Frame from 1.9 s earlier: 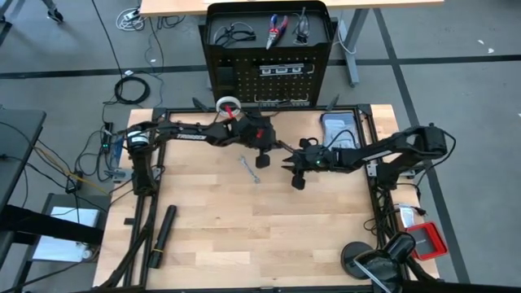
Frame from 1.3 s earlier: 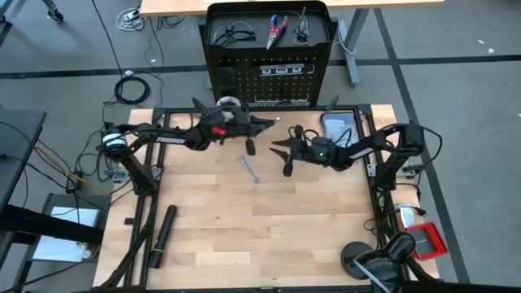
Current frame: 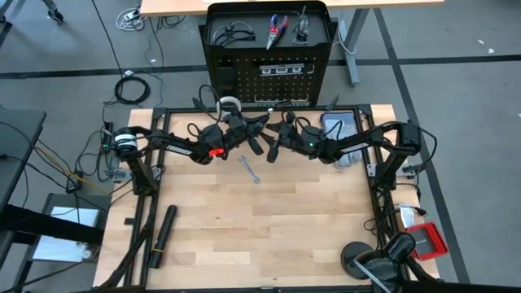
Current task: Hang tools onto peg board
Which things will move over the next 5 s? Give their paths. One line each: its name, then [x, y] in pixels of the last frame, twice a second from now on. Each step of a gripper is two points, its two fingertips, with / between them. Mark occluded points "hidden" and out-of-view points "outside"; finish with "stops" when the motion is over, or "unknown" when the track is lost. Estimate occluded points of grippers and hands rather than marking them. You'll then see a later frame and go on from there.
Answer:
small silver wrench: [268, 116] [266, 117] [274, 108] [272, 113] [270, 128] [266, 134] [265, 135] [264, 131] [265, 125] [264, 124] [268, 114]
robot's left gripper: [267, 116]/[267, 116] [267, 116]/[267, 116] [261, 115]/[264, 118] [261, 123]/[263, 126] [268, 126]/[270, 132] [268, 123]/[270, 128] [274, 127]/[275, 131] [268, 120]/[269, 120] [267, 118]/[267, 118] [267, 118]/[268, 119] [250, 107]/[255, 112]
robot's right gripper: [257, 131]/[261, 124] [261, 123]/[262, 122] [267, 113]/[268, 112] [268, 115]/[268, 114] [263, 138]/[263, 137] [264, 142]/[264, 141] [262, 145]/[262, 144] [261, 137]/[263, 132] [260, 131]/[262, 127] [262, 128]/[263, 126] [269, 113]/[270, 112]

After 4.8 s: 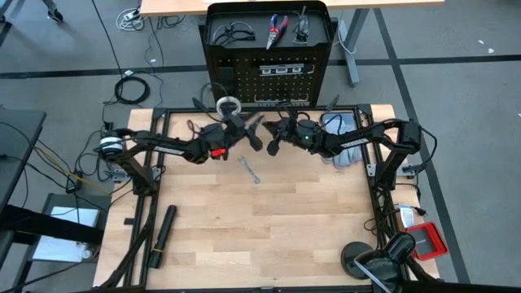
small silver wrench: [265, 121] [272, 103] [280, 90] [285, 87] [288, 87] [286, 88] stops
large silver wrench: [249, 169] [249, 169] [249, 169] [249, 169] [249, 169] [249, 169] [249, 169] [249, 169] [249, 169] [248, 176] [247, 182]
robot's left gripper: [258, 109]/[262, 114] [247, 116]/[252, 122] [249, 122]/[253, 128] [249, 122]/[253, 128] [249, 122]/[253, 127] [249, 121]/[253, 127] [250, 129]/[254, 135] [251, 159]/[250, 166] [255, 173]/[254, 179] [261, 177]/[261, 182] [254, 192]/[253, 197]
robot's right gripper: [264, 121]/[265, 121] [274, 103]/[275, 102] [276, 94]/[277, 94] [282, 93]/[282, 93] [285, 93]/[286, 92] [285, 92]/[288, 91] [283, 107]/[287, 103] [269, 139]/[271, 133] [268, 156]/[269, 149] stops

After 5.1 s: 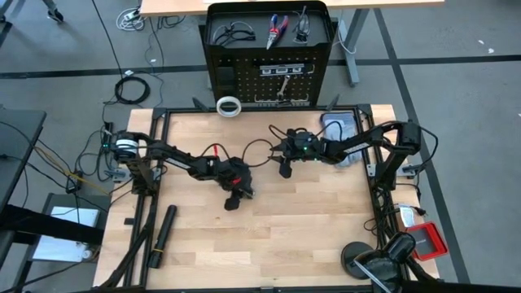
large silver wrench: [247, 183] [246, 184] [245, 184] [246, 186] [247, 191] [245, 197] [240, 197] [238, 195] [236, 191] [240, 189] [242, 188]
robot's left gripper: [253, 194]/[251, 199] [241, 192]/[240, 197] [243, 196]/[243, 201] [249, 198]/[250, 202] [243, 207]/[242, 212] [235, 208]/[234, 212] [234, 206]/[234, 210] [227, 207]/[227, 209] [227, 204]/[228, 205] [229, 202]/[229, 203] [232, 199]/[232, 201]
robot's right gripper: [268, 158]/[270, 150] [267, 164]/[269, 156] [266, 180]/[265, 171] [264, 178]/[263, 170] [266, 190]/[262, 182] [265, 184]/[263, 176] [264, 182]/[262, 173] [263, 185]/[261, 176] [264, 188]/[262, 180] [261, 186]/[259, 178] [255, 183]/[252, 173]

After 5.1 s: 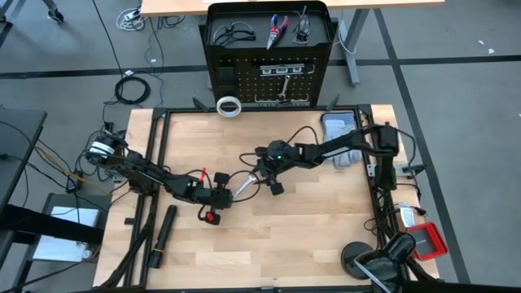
large silver wrench: [242, 188] [242, 188] [243, 189] [245, 182] [247, 176] [263, 151] [277, 129] [291, 109] [303, 92] [305, 94] [298, 112]
robot's left gripper: [232, 199]/[232, 201] [232, 199]/[232, 201] [232, 199]/[232, 201] [238, 199]/[238, 200] [235, 184]/[236, 186] [241, 184]/[241, 186] [238, 158]/[239, 159] [237, 152]/[239, 155] [235, 147]/[237, 149] [236, 148]/[238, 150] [238, 152]/[240, 154]
robot's right gripper: [253, 184]/[249, 175] [249, 189]/[244, 178] [250, 188]/[247, 182] [251, 187]/[248, 182] [257, 172]/[256, 167] [267, 158]/[267, 153] [288, 120]/[293, 115] [303, 104]/[308, 101] [306, 97]/[311, 94] stops

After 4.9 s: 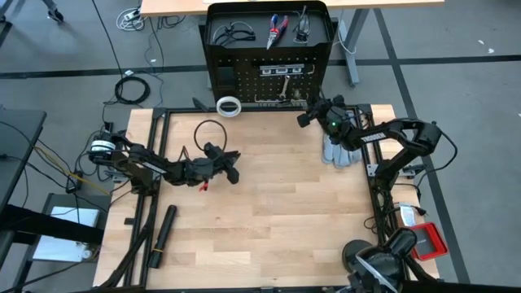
large silver wrench: [302, 104] [284, 141] [282, 142] [284, 140] [281, 144] [278, 146] [276, 146] [270, 146] [265, 146] [272, 152] [275, 155]
robot's left gripper: [238, 152]/[241, 154] [242, 159]/[244, 162] [260, 146]/[262, 149] [275, 143]/[277, 148] [271, 151]/[274, 156] [272, 152]/[273, 156] [270, 140]/[273, 149] [270, 149]/[271, 152] [270, 149]/[270, 149] [268, 152]/[268, 152] [274, 146]/[274, 156]
robot's right gripper: [306, 99]/[314, 94] [289, 127]/[294, 119] [288, 138]/[290, 130] [288, 140]/[291, 131] [287, 137]/[289, 128] [287, 137]/[289, 128] [286, 137]/[288, 128] [286, 137]/[288, 128] [285, 140]/[287, 131] stops

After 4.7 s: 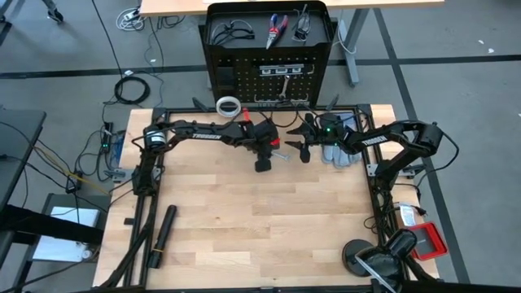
large silver wrench: [275, 154] [275, 156] [274, 159] [276, 158] [278, 155] [279, 155] [283, 146] [287, 137] [292, 126] [299, 106] [306, 90]
robot's left gripper: [272, 150]/[272, 155] [272, 150]/[273, 159] [269, 162]/[269, 163] [272, 162]/[272, 162] [272, 156]/[272, 156] [272, 154]/[272, 154] [270, 149]/[270, 151] [265, 149]/[266, 153] [249, 160]/[250, 164] [243, 161]/[244, 164] [239, 161]/[240, 164]
robot's right gripper: [285, 142]/[286, 133] [284, 143]/[285, 133] [284, 143]/[286, 134] [286, 146]/[286, 137] [287, 155]/[286, 146] [282, 157]/[281, 151] [281, 154]/[281, 152] [283, 150]/[283, 149] [286, 125]/[286, 124] [300, 106]/[301, 106] [309, 103]/[309, 103]

